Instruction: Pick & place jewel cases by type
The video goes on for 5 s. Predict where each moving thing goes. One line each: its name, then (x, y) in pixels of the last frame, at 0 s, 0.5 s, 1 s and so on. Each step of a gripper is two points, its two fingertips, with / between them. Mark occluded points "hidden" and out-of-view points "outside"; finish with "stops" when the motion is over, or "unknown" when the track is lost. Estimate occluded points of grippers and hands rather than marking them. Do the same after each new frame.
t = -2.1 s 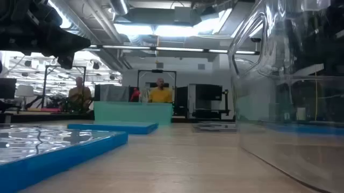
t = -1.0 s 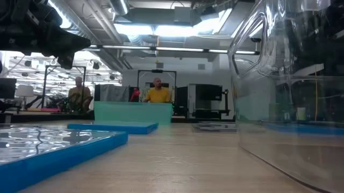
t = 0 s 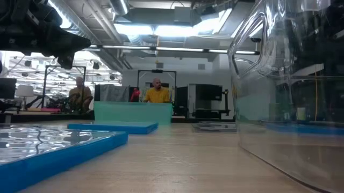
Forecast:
blue plastic disc case: (113, 128) (113, 128) (113, 128) (113, 128) (113, 128) (113, 128) (113, 128) (119, 128) (123, 127) (123, 125) (120, 126)
robot's left gripper: (90, 45)/(90, 44) (90, 45)/(90, 44) (93, 24)/(93, 24) outside outside (72, 92)/(73, 91) (77, 117)/(77, 116) (93, 129)/(95, 128) (98, 127)/(100, 125) (101, 119)/(104, 116) (91, 126)/(95, 121)
robot's right gripper: (278, 45)/(278, 45) (278, 25)/(278, 26) (273, 27)/(272, 28) outside (205, 37)/(205, 37) (179, 95)/(179, 95) (175, 128)/(175, 128) (167, 133)/(167, 133) (166, 135)/(166, 135) (165, 134)/(165, 134) (164, 134)/(164, 134)

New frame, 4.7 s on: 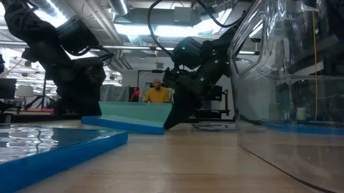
blue plastic disc case: (124, 124) (118, 128) (119, 128) (121, 127) (124, 117) (119, 128) (108, 128) (99, 128) (99, 128) (102, 128) (108, 128)
robot's left gripper: (100, 119)/(102, 116) (91, 126)/(98, 119) (98, 129)/(108, 120) (105, 123)/(114, 113) (110, 104)/(117, 94) (129, 93)/(135, 82) (98, 112)/(107, 104) (59, 117)/(71, 109) (56, 120)/(69, 115) (63, 128)/(76, 121) (96, 129)/(107, 121)

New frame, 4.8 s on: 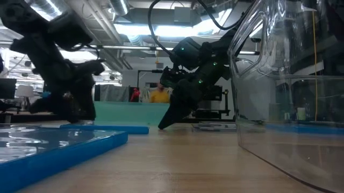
blue plastic disc case: (106, 128) (111, 128) (115, 128) (115, 128) (114, 128) (117, 125) (122, 114) (120, 114) (112, 127) stops
robot's left gripper: (84, 126)/(96, 119) (99, 126)/(110, 117) (93, 129)/(105, 120) (94, 132)/(105, 124) (101, 129)/(111, 122) (113, 121)/(123, 112) (128, 96)/(137, 87) (129, 79)/(136, 68) (101, 97)/(111, 91) (85, 93)/(90, 87) (71, 119)/(71, 119)
robot's right gripper: (161, 131)/(161, 131) (163, 131)/(163, 131) (164, 131)/(164, 131) (163, 131)/(163, 131) (163, 131)/(163, 131) (163, 130)/(163, 130) (165, 132)/(165, 132) (163, 130)/(163, 130) (162, 130)/(162, 130) (163, 129)/(163, 129) (159, 121)/(159, 121)

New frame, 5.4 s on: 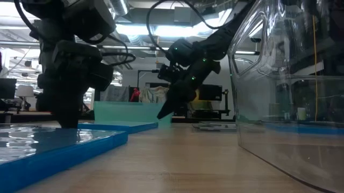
blue plastic disc case: (112, 127) (114, 126) (117, 126) (119, 126) (123, 127) (121, 127) (121, 127) (121, 127) (121, 127) (123, 127) (124, 127)
translucent green plastic bin: (133, 113) (129, 113) (126, 113) (123, 113) stops
robot's left gripper: (68, 136)/(68, 136) (71, 136)/(71, 136) (64, 138)/(64, 138) (71, 133)/(71, 133) (80, 130)/(80, 130) (109, 106)/(109, 106) (123, 88)/(123, 88) (134, 113)/(134, 113) (128, 115)/(128, 115) (95, 132)/(95, 132) (81, 135)/(81, 135)
robot's right gripper: (157, 114)/(157, 114) (154, 116)/(154, 116) (154, 126)/(154, 126) (162, 131)/(162, 131) (171, 133)/(170, 134) (165, 131)/(165, 131) (162, 114)/(162, 114) (157, 113)/(156, 113) (161, 115)/(161, 115) (161, 119)/(161, 119) (162, 129)/(162, 129)

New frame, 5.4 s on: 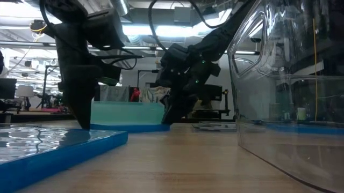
blue plastic disc case: (126, 128) (118, 127) (118, 127) (118, 127) (118, 127) (118, 127) (120, 125) (123, 116) (122, 110) (122, 98) (125, 58)
robot's left gripper: (82, 134)/(82, 134) (97, 125)/(97, 125) (86, 95)/(86, 95) (84, 88)/(86, 87) (87, 103)/(96, 97) (91, 124)/(102, 118) (109, 124)/(118, 116) (111, 105)/(119, 95) (118, 108)/(126, 98) (126, 94)/(126, 94) (122, 50)/(122, 50)
robot's right gripper: (163, 131)/(162, 131) (152, 128)/(152, 128) (159, 133)/(158, 133) (162, 136)/(162, 136) (164, 136)/(164, 136) (164, 136)/(164, 136) (162, 135)/(162, 135) (161, 135)/(161, 134) (160, 134)/(160, 134) (160, 130)/(160, 130) (168, 82)/(168, 82)

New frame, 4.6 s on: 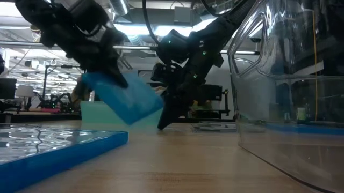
blue plastic disc case: (123, 95) (126, 49) (133, 16) (144, 3) (145, 1) hidden hidden hidden hidden hidden hidden
robot's left gripper: (126, 86)/(126, 85) (123, 38)/(123, 38) (133, 7)/(133, 6) outside outside outside outside outside outside outside outside
robot's right gripper: (160, 125)/(160, 125) (168, 70)/(168, 70) (174, 33)/(174, 33) (175, 32)/(175, 32) (179, 25)/(179, 25) outside outside outside outside outside outside

